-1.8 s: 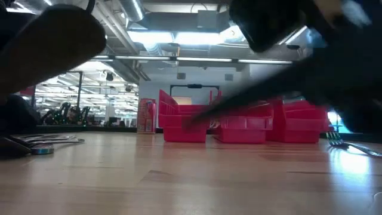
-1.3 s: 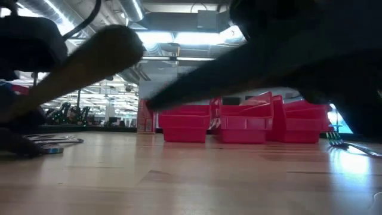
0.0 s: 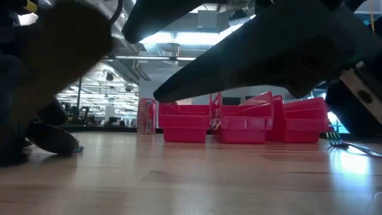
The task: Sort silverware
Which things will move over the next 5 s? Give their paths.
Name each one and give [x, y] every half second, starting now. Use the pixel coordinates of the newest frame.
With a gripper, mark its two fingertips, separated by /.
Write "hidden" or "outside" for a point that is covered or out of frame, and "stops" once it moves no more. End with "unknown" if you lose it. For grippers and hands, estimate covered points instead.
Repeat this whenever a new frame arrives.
metal spoon: [39, 87] [36, 84] [72, 118] [69, 116] [68, 115] [67, 114] [67, 115] [66, 113] [63, 108] [59, 103] [59, 103]
robot's left gripper: [9, 161]/[9, 161] [5, 164]/[5, 164] outside outside outside outside outside outside outside outside outside
robot's right gripper: [128, 39]/[152, 92] [128, 39]/[163, 103] [128, 39]/[162, 102] [132, 45]/[166, 108] [127, 67]/[160, 124] [125, 75]/[153, 123] [131, 87]/[143, 108] [122, 73]/[133, 94] [119, 67]/[129, 88] [108, 51]/[118, 72] [107, 52]/[117, 74]

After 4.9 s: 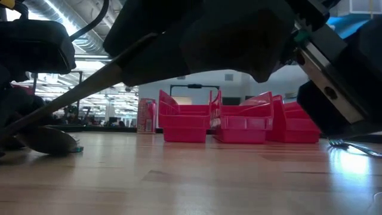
metal spoon: [60, 104] [58, 100] [59, 101] [61, 103] [63, 96] [89, 54] [158, 23] [209, 21] [228, 42] [243, 64] [242, 90]
robot's left gripper: outside outside outside outside [36, 32]/outside outside outside [101, 4]/outside [97, 21]/outside [94, 32]/[87, 1] [88, 46]/[81, 18]
robot's right gripper: [108, 52]/[118, 74] [112, 61]/[113, 63] [117, 62]/[117, 62] [116, 61]/[116, 61] [126, 60]/[126, 60] outside outside outside [268, 10]/[268, 10] [257, 43]/[257, 43] [253, 66]/[253, 66]

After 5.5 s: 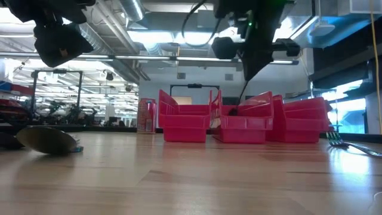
metal spoon: [241, 96] [238, 107] [237, 109] hidden hidden hidden hidden hidden hidden hidden hidden
robot's left gripper: [91, 49]/[84, 24] [91, 49]/[85, 24] [93, 50]/[88, 26] [93, 51]/[88, 26] [83, 46]/[72, 20] [46, 73]/[23, 53] outside outside [5, 108]/[5, 108] [8, 120]/[8, 120] outside
robot's right gripper: [248, 78]/[248, 78] [245, 90]/[245, 90] [242, 91]/[246, 90] [235, 91]/[248, 89] [233, 40]/[247, 41] outside/[170, 13] [118, 3]/[140, 25] [117, 6]/[139, 27] [117, 6]/[139, 27] [118, 6]/[139, 27] [120, 10]/[142, 29]

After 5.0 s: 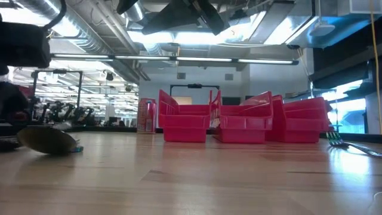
metal spoon: [21, 137] [28, 126] [34, 118] [37, 115] [39, 113] [41, 111] stops
robot's right gripper: [120, 10]/[142, 29] [121, 10]/[142, 29] [128, 19]/[148, 36] [129, 20]/[149, 36] [131, 23]/[151, 39] [138, 60]/[159, 75] [101, 58]/[133, 88] [82, 77]/[117, 110] [80, 70]/[105, 98] [84, 75]/[101, 94] [70, 93]/[88, 113]

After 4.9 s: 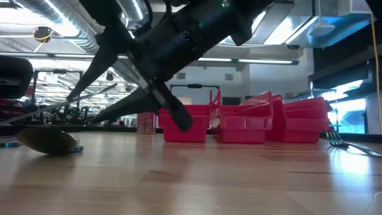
metal spoon: [43, 110] [43, 111] [42, 110] [39, 105] [38, 105] [38, 105] [38, 104] [37, 103] [37, 97] [37, 82] [45, 48]
robot's right gripper: [70, 94]/[88, 114] [62, 80]/[79, 102] [69, 85]/[81, 99] [76, 89]/[76, 89] [76, 90]/[76, 90] [76, 90]/[76, 91] [76, 90]/[76, 90] [76, 90]/[76, 90] [72, 90]/[72, 90] [79, 58]/[79, 58] [94, 21]/[94, 22]

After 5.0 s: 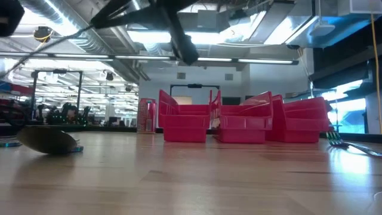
metal spoon: [45, 48] [85, 45] [147, 34] [182, 37] [216, 39] [251, 42] [251, 55] [241, 73] [234, 90] hidden hidden
robot's left gripper: outside outside outside outside outside [72, 18]/[72, 18] [71, 33]/[71, 33] [64, 40]/[64, 40] [68, 41]/[68, 41] [72, 43]/[72, 43] [74, 44]/[74, 44]
robot's right gripper: [94, 21]/[94, 22] outside outside outside outside [265, 10]/[265, 10] [265, 27]/[265, 27] [245, 48]/[245, 48] [239, 66]/[239, 66] [233, 78]/[233, 78] [228, 81]/[233, 80]

